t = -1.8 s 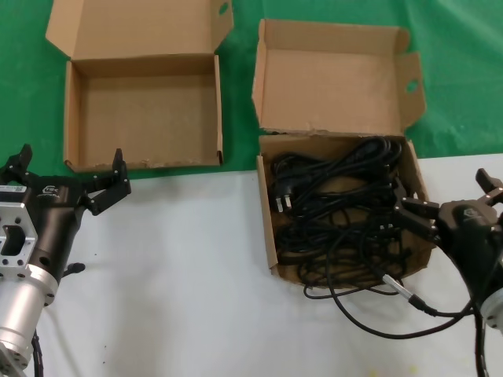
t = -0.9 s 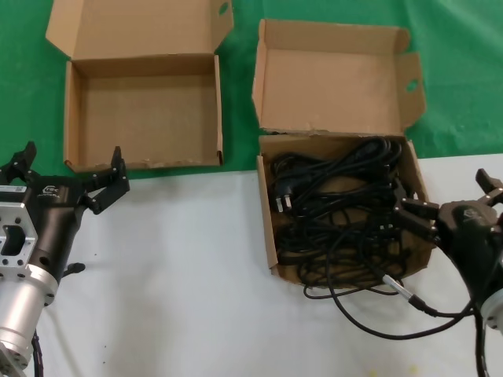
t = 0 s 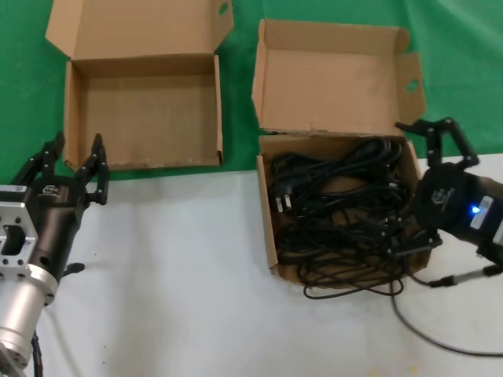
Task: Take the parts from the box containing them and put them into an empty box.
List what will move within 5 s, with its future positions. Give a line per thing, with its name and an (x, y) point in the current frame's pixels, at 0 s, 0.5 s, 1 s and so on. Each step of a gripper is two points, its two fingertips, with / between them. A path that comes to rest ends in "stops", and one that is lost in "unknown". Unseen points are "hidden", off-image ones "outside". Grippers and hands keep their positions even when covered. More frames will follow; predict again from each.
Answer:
bundled black power cord: (336, 172) (336, 172) (336, 172) (336, 172) (336, 172) (335, 169) (331, 160) (300, 140) (229, 104) (158, 68) (155, 90)
robot's left gripper: (57, 136)/(100, 138) (72, 134)/(87, 135) (77, 134)/(83, 134) stops
robot's right gripper: (358, 218)/(396, 130) (379, 238)/(364, 147) (361, 225)/(333, 145) (345, 217)/(317, 150) (341, 208)/(323, 167) (332, 188)/(323, 169) (323, 175)/(319, 165) (307, 144)/(303, 134) (233, 102)/(230, 91) (149, 73)/(146, 62) (142, 66)/(136, 46)

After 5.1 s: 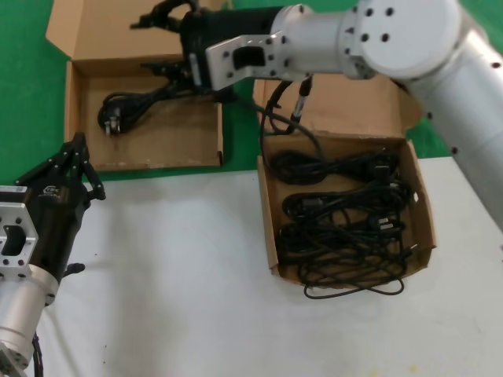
robot's left gripper: (77, 134)/(82, 134) (77, 134)/(82, 134) (76, 134)/(83, 135) (68, 137)/(87, 138) (53, 141)/(97, 143) (33, 149)/(109, 152) (24, 155)/(112, 158) stops
robot's right gripper: (147, 61)/(140, 36) (228, 21)/outside (270, 54)/outside (276, 74)/outside (293, 91)/(359, 12) (319, 112)/(396, 56) (353, 142)/(434, 108) (386, 175)/(468, 160) stops

